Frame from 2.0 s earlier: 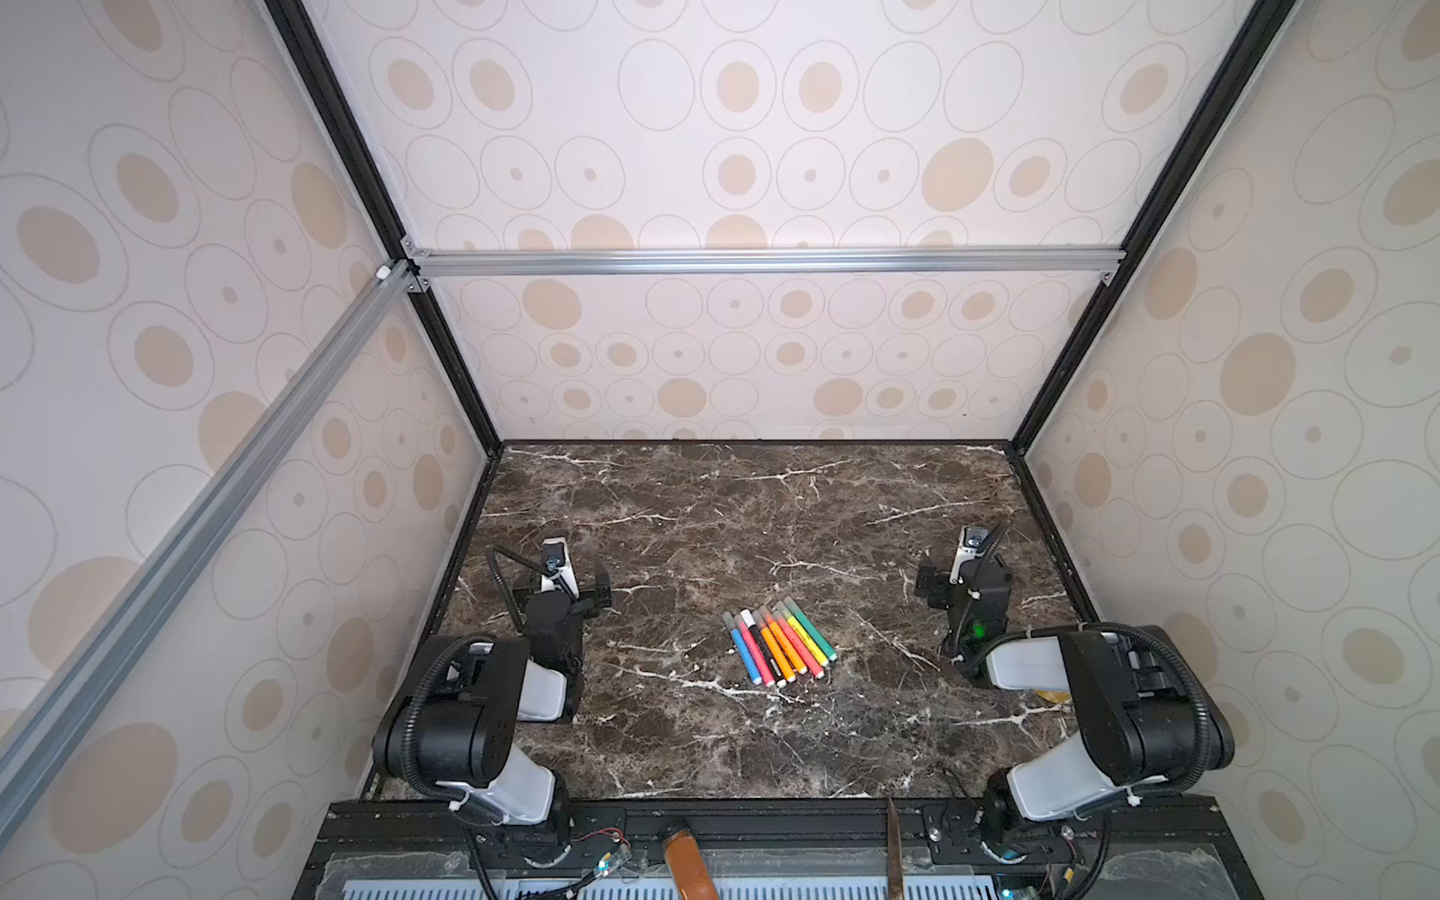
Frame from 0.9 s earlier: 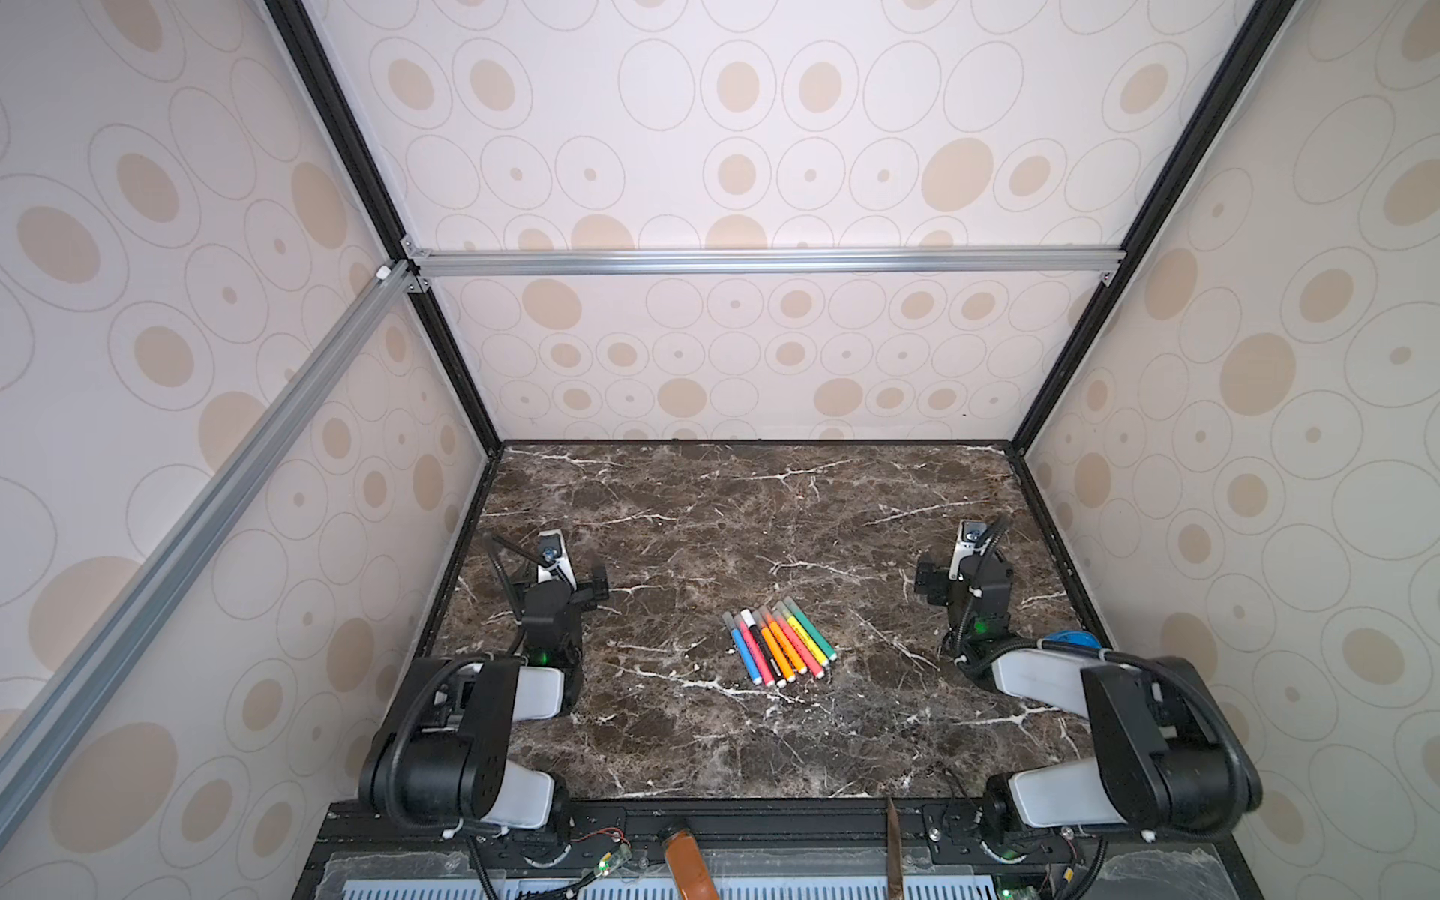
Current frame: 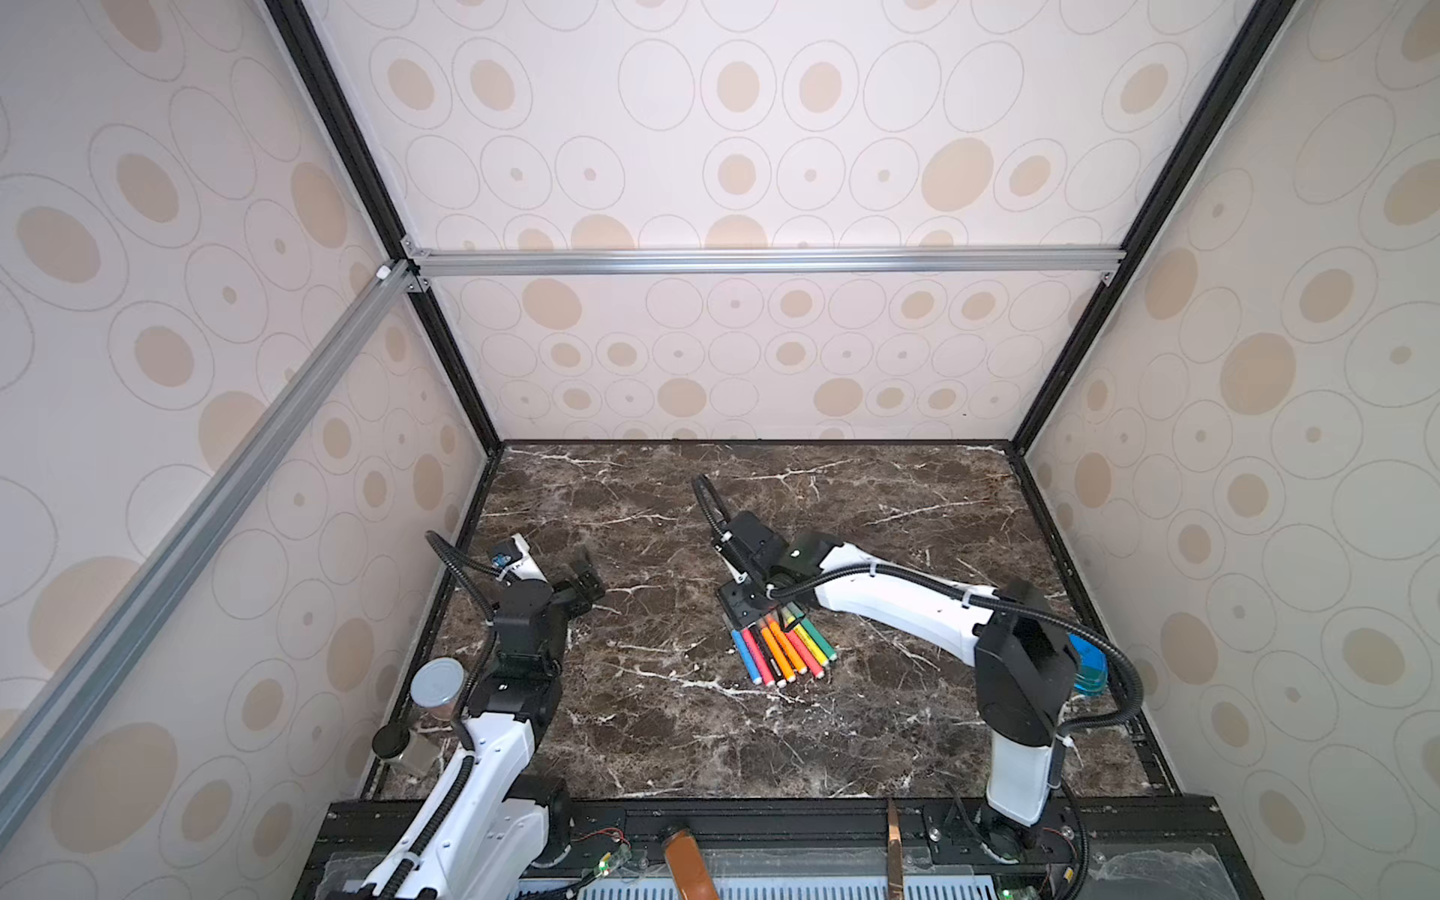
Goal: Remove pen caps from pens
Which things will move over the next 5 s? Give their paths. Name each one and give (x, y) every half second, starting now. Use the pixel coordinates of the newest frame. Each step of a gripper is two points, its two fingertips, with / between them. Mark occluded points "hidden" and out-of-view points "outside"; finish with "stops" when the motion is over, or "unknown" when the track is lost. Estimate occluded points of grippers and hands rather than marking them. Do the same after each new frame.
blue pen: (745, 652) (745, 652) (744, 652) (741, 652) (739, 652) (726, 637) (712, 618) stops
translucent pen cap: (729, 621) hidden hidden hidden hidden hidden (686, 587) stops
robot's left gripper: (529, 576)/(584, 550) (533, 586)/(587, 560) (534, 586)/(587, 560) (534, 586)/(587, 560) (536, 586)/(589, 560) (590, 590)/(631, 571) (650, 583)/(672, 570) (679, 587)/(694, 577) (687, 577)/(694, 572) stops
robot's right gripper: (726, 603)/(757, 586) (715, 646)/(741, 630) (719, 655)/(740, 643) (722, 662)/(741, 651) (728, 659)/(732, 657) (713, 632)/(717, 629) (704, 620)/(708, 617) (701, 615)/(705, 612) stops

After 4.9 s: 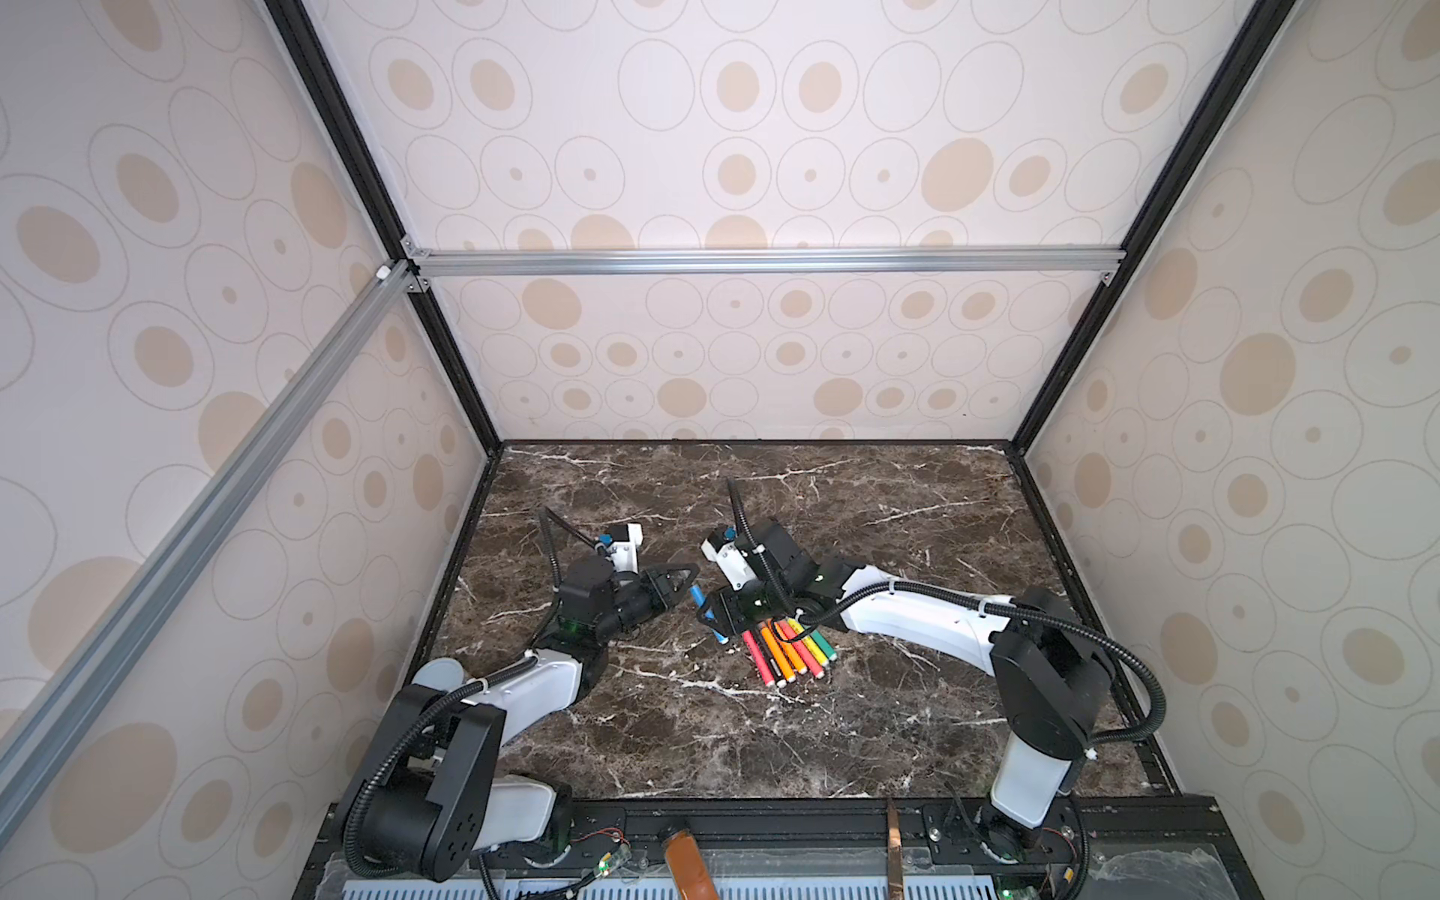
blue pen: (709, 614) (710, 609) (711, 609) (724, 608) (738, 612) (736, 634) (750, 633) (753, 609) (752, 594) (756, 594) (765, 589)
translucent pen cap: (691, 583) (692, 578) (694, 577) (710, 578) (723, 581) (716, 605) (726, 604) (724, 580) (720, 565) stops
robot's left gripper: (694, 572)/(698, 569) (696, 573)/(700, 570) (697, 566)/(701, 564) (709, 563)/(714, 561) (726, 566)/(730, 564) (724, 537)/(728, 534) (632, 453)/(633, 452) (665, 525)/(687, 511) (714, 534)/(720, 535) (733, 548)/(738, 550) (742, 557)/(746, 560)
robot's right gripper: (697, 613)/(715, 604) (691, 611)/(700, 607) (688, 615)/(693, 613) (704, 616)/(708, 614) (726, 618)/(731, 616) (730, 596)/(735, 595) (745, 664)/(750, 662) (751, 609)/(755, 607) (742, 613)/(745, 610) (747, 614)/(750, 611) (754, 610)/(757, 607)

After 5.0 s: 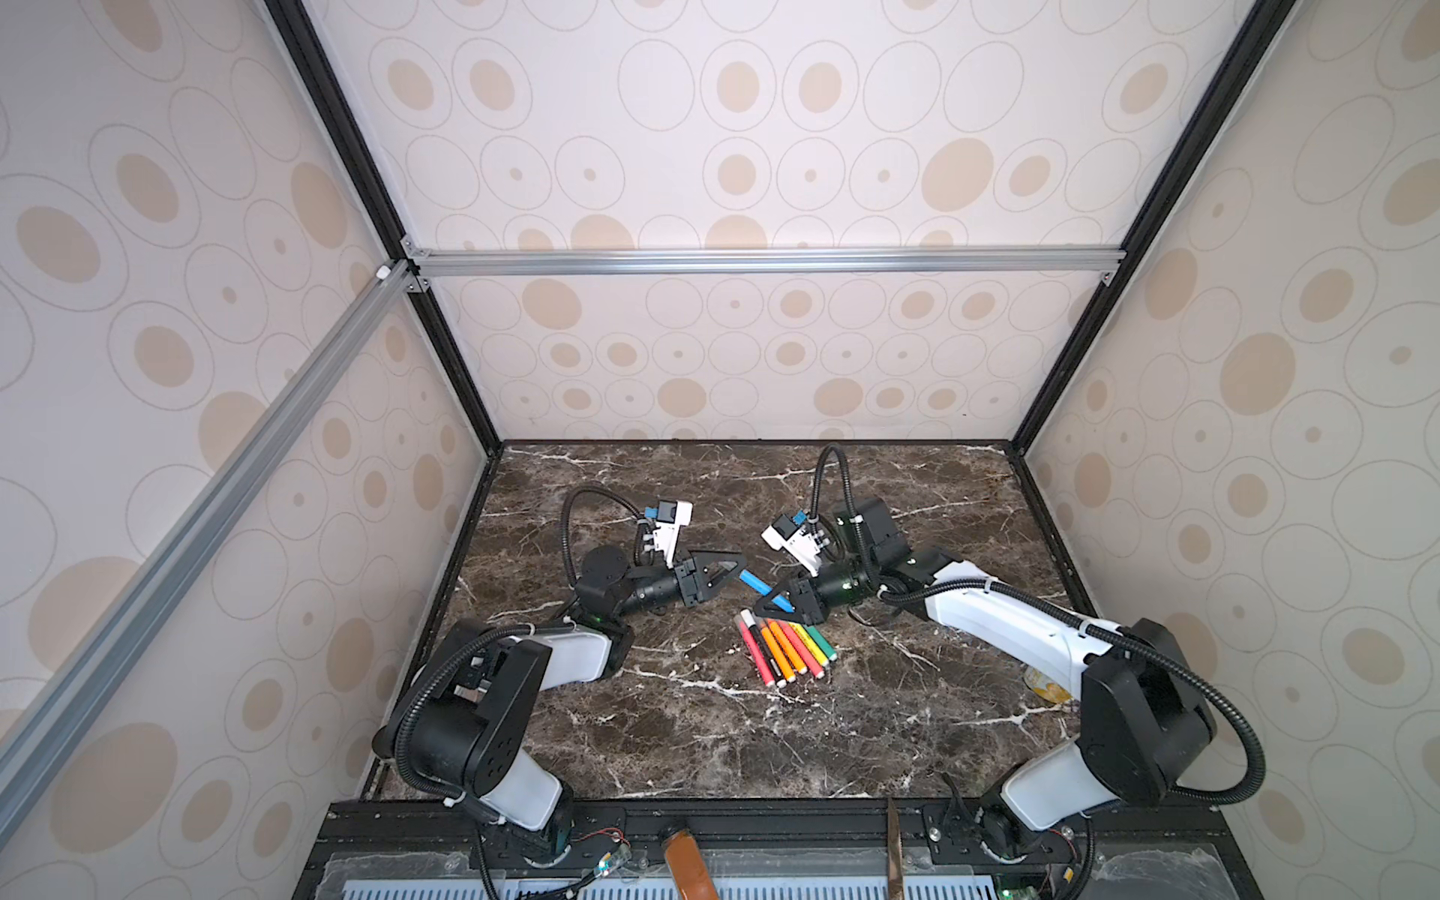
blue pen: (765, 589) (768, 589) (771, 594) (776, 596) (778, 594) (777, 592) (779, 592) (781, 592) (780, 613) (791, 638) (822, 620)
translucent pen cap: (731, 567) (734, 565) (743, 566) (751, 566) (755, 562) (755, 560) (758, 560) (762, 559) (746, 515) (720, 450) hidden
robot's left gripper: (742, 557)/(746, 560) (744, 557)/(746, 560) (765, 561)/(768, 564) (760, 555)/(772, 564) (755, 555)/(765, 562) (762, 560)/(768, 563) (768, 561)/(770, 563) (775, 550)/(778, 552) (768, 541)/(769, 543) (705, 418)/(708, 419) (681, 455)/(686, 454)
robot's right gripper: (754, 610)/(757, 607) (755, 610)/(757, 607) (753, 610)/(759, 604) (753, 608)/(756, 605) (752, 598)/(755, 595) (752, 600)/(755, 598) (752, 603)/(755, 599) (761, 598)/(763, 594) (756, 592)/(759, 589) (761, 680)/(763, 676) (799, 604)/(803, 601)

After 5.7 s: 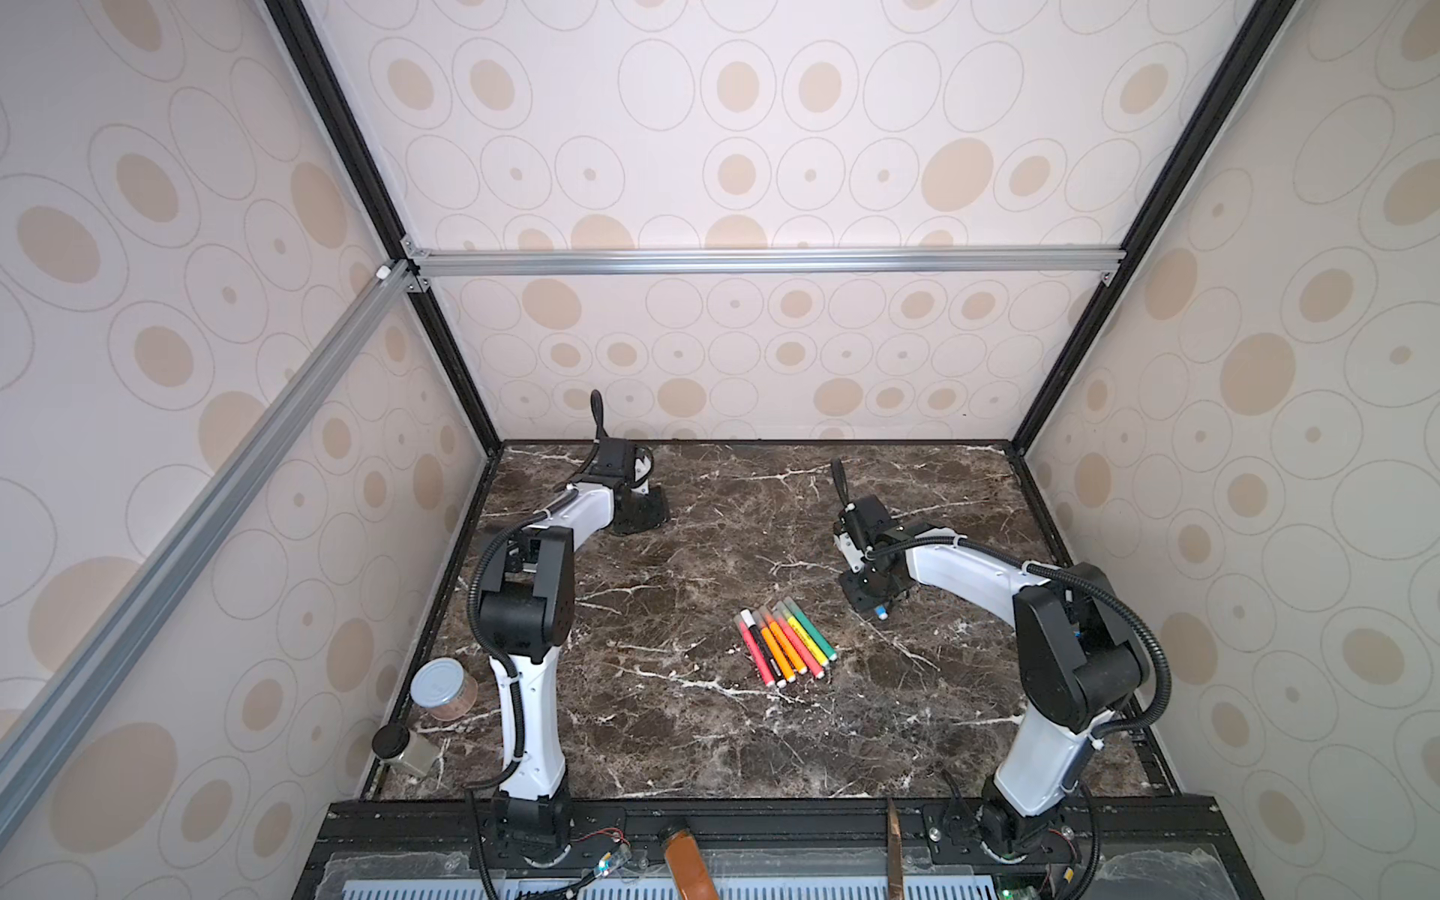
pink pen: (756, 652) (756, 652) (756, 652) (756, 652) (756, 652) (756, 652) (752, 652) (752, 652) (740, 605) stops
translucent pen cap: (740, 623) (740, 623) (740, 623) (740, 623) (740, 623) hidden hidden hidden (722, 571) stops
robot's left gripper: (660, 518)/(666, 516) (659, 551)/(665, 549) (657, 549)/(668, 546) (659, 536)/(685, 528) (629, 480)/(676, 474) (615, 504)/(664, 496) (609, 503)/(658, 493) (609, 503)/(657, 494) (637, 544)/(671, 538) (694, 551)/(714, 549) (717, 562)/(731, 561)
robot's right gripper: (861, 593)/(867, 591) (860, 598)/(866, 595) (855, 598)/(869, 591) (835, 582)/(857, 572) (763, 635)/(784, 623) (744, 647)/(761, 638) (744, 658)/(757, 651) (741, 657)/(746, 655) (734, 605)/(738, 603) (731, 599)/(735, 597) (730, 593)/(733, 591)

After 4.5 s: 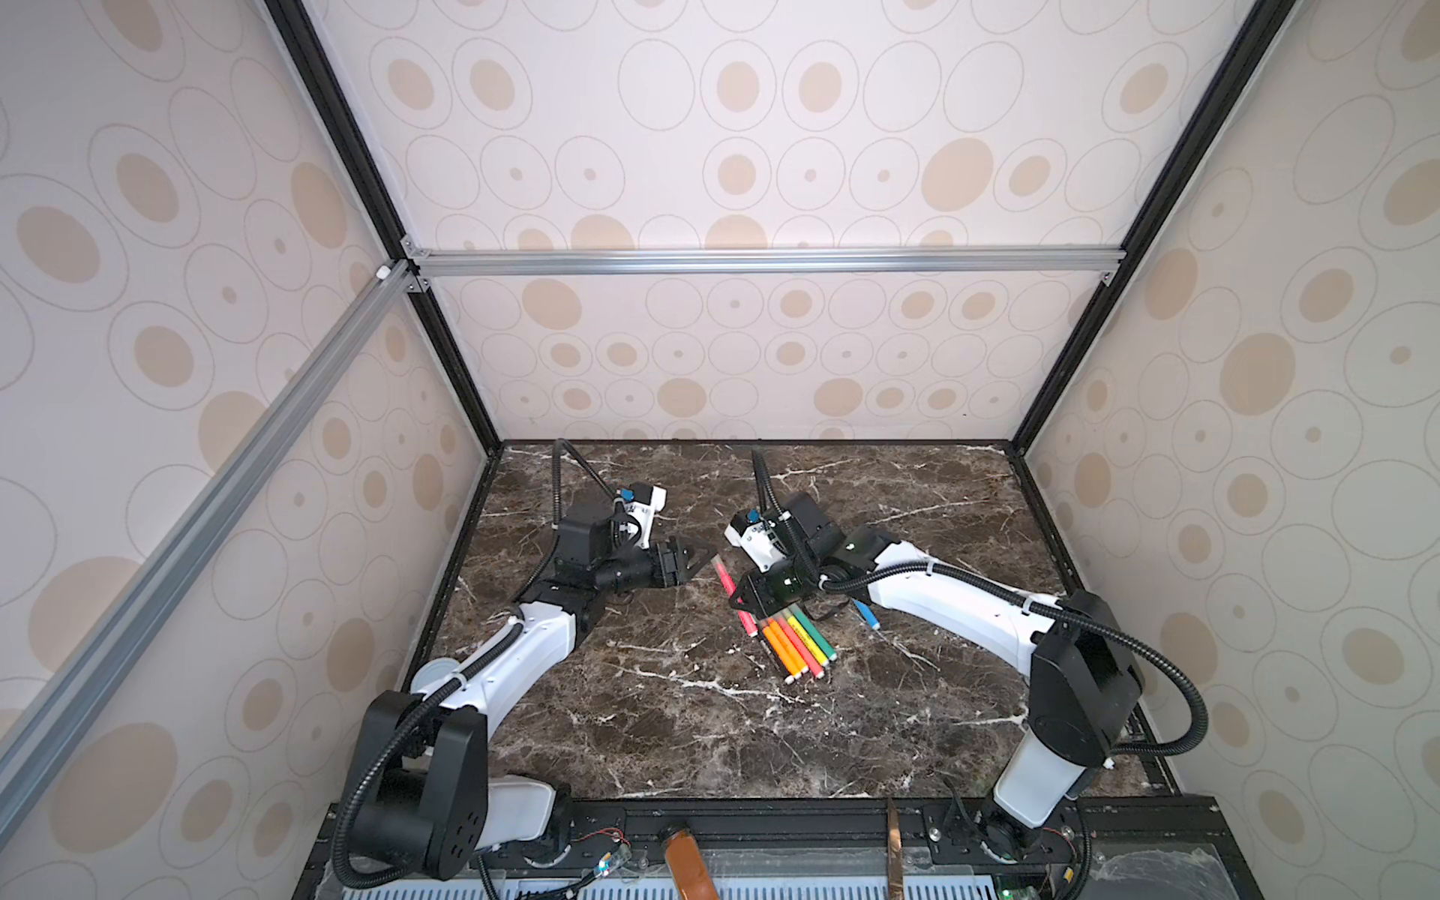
pink pen: (738, 601) (738, 596) (739, 595) (740, 593) (740, 592) (740, 594) (740, 596) (745, 598) (745, 591) (741, 587) (741, 630)
robot's left gripper: (694, 551)/(714, 549) (717, 562)/(731, 561) (726, 562)/(732, 562) (730, 560)/(734, 560) (731, 555)/(735, 555) (734, 558)/(739, 558) (733, 557)/(738, 557) (735, 556)/(740, 556) (731, 548)/(736, 547) (725, 542)/(730, 540) (646, 421)/(652, 420)
robot's right gripper: (731, 599)/(735, 597) (730, 593)/(733, 591) (729, 594)/(733, 592) (729, 606)/(741, 600) (724, 601)/(732, 595) (720, 597)/(724, 594) (721, 600)/(724, 597) (727, 601)/(732, 598) (730, 596)/(735, 593) (728, 596)/(734, 593) (739, 723)/(743, 718)

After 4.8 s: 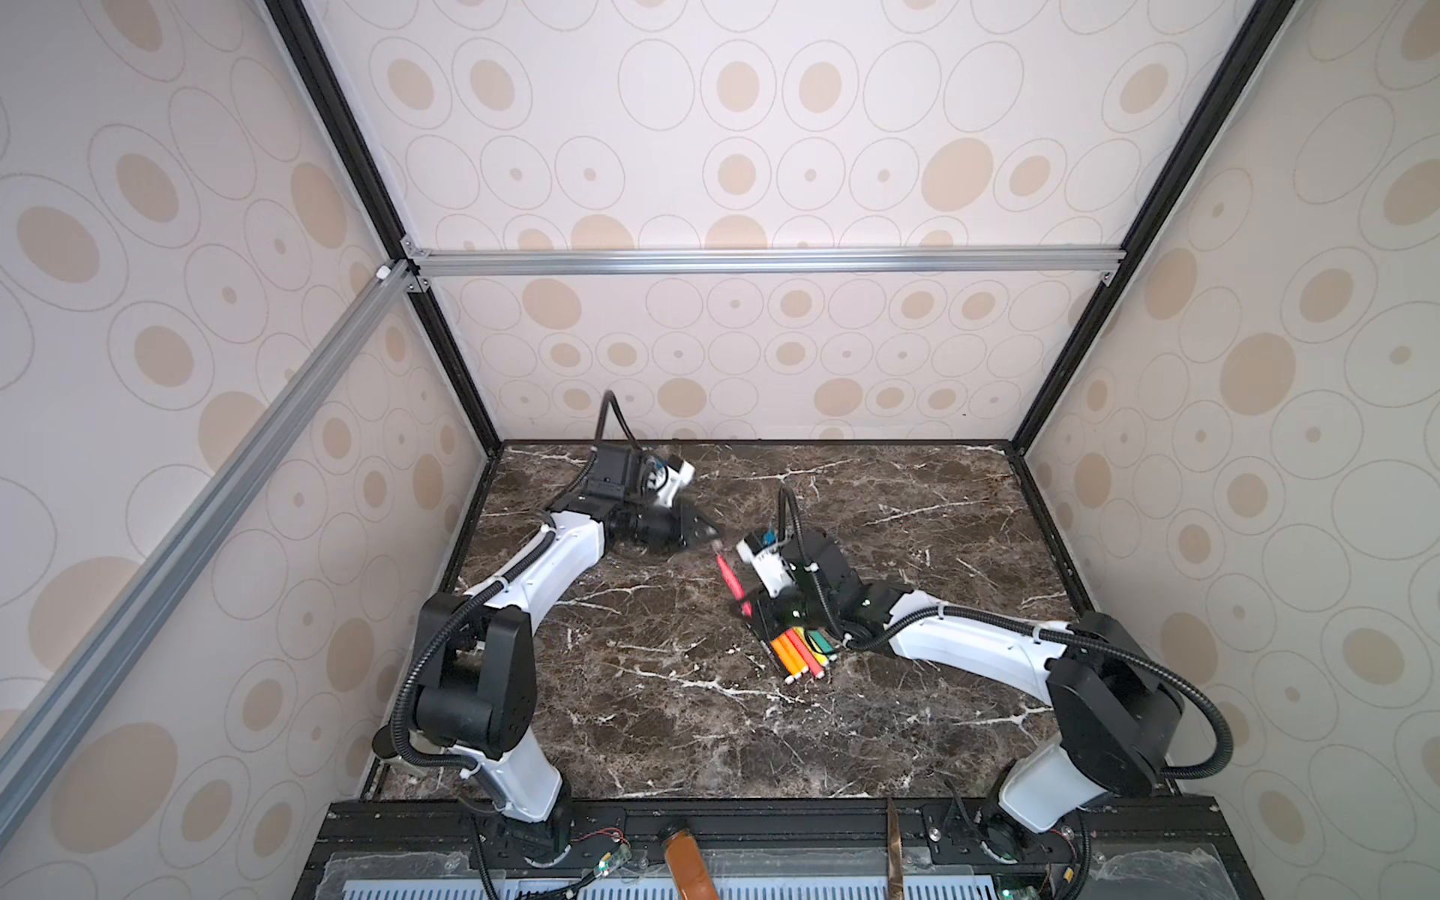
pink pen: (736, 587) (749, 695) (817, 592) (836, 599) (839, 614) (839, 614) (839, 616) (841, 617) stops
translucent pen cap: (716, 542) hidden hidden hidden hidden hidden hidden hidden hidden hidden (655, 551)
robot's left gripper: (713, 532)/(718, 530) (639, 406)/(645, 404) (620, 486)/(627, 485) (627, 530)/(634, 529) (631, 534)/(638, 533) (632, 535)/(638, 534) (643, 548)/(649, 547) (660, 551)/(666, 550) (656, 553)/(666, 552) (660, 553)/(671, 552) (662, 513)/(677, 512)
robot's right gripper: (729, 609)/(734, 606) (748, 716)/(752, 711) (811, 606)/(817, 604) (839, 615)/(845, 613) (840, 622)/(854, 619) (844, 622)/(862, 617) (841, 614)/(859, 610) (833, 610)/(853, 604) (835, 615)/(854, 608) (841, 600)/(859, 593) (808, 589)/(826, 581)

